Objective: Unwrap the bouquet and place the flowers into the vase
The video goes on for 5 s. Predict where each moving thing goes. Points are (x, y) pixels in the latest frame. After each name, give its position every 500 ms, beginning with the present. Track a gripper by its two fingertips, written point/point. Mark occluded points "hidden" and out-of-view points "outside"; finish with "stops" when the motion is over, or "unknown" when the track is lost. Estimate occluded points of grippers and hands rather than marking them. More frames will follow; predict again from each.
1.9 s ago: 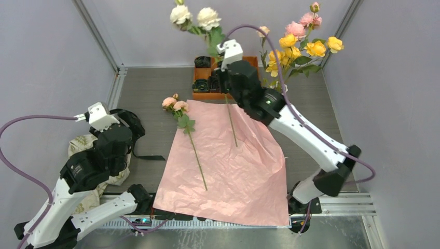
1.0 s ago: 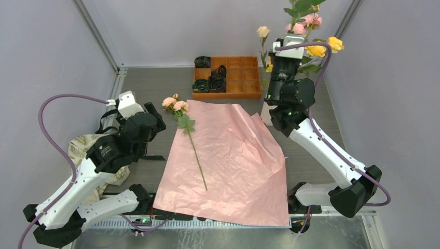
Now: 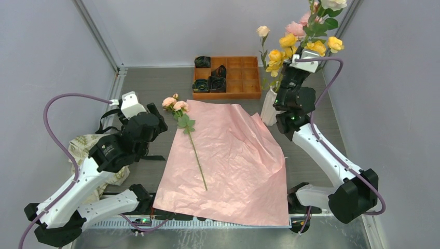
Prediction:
white rose stem: (315, 31) (309, 39) (303, 47) (297, 64) (298, 72) (303, 74) (309, 74) (313, 74) stops
robot's left gripper: (146, 122)/(162, 116) (148, 123)/(164, 117) (150, 123)/(166, 117) (154, 123)/(170, 117) (157, 124)/(172, 118) (165, 123)/(180, 119) (177, 126)/(192, 122) (184, 127)/(198, 123) (180, 133)/(193, 127) (182, 130)/(192, 126) (186, 130)/(187, 129)
robot's right gripper: (301, 46)/(302, 46) (297, 63)/(297, 63) (291, 76)/(291, 76) (281, 86)/(287, 87) (277, 88)/(293, 92) (275, 93)/(291, 97) (280, 99)/(298, 105) (284, 108)/(301, 114) (284, 111)/(300, 116) (286, 114)/(301, 119) (286, 114)/(302, 119)

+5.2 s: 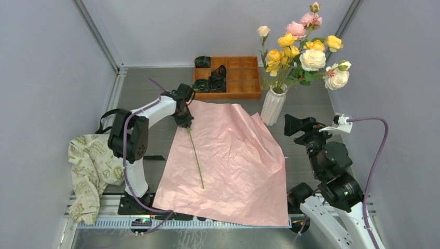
peach rose stem: (188, 131) (213, 89) (238, 47) (261, 17) (267, 24) (265, 33) (266, 40) (267, 49) (267, 59) (267, 66) (267, 68)
robot's left gripper: (187, 127)/(188, 127) (204, 83)/(204, 82) (240, 36)/(241, 36) (265, 9)/(266, 10) (271, 20)/(272, 20) (270, 40)/(271, 40) (271, 52)/(272, 52) (275, 63)/(276, 63) (272, 82)/(276, 84) (268, 84)/(274, 86) (248, 100)/(254, 102)
robot's right gripper: (286, 114)/(302, 119) (288, 115)/(304, 121) (295, 119)/(311, 124) stops

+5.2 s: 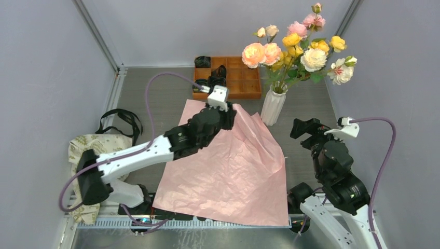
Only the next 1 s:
robot's left gripper: (228, 108)/(235, 110) (160, 116)/(167, 115) (153, 120)/(161, 119)
robot's right gripper: (296, 119)/(315, 127) (312, 118)/(331, 132) (321, 121)/(338, 137)

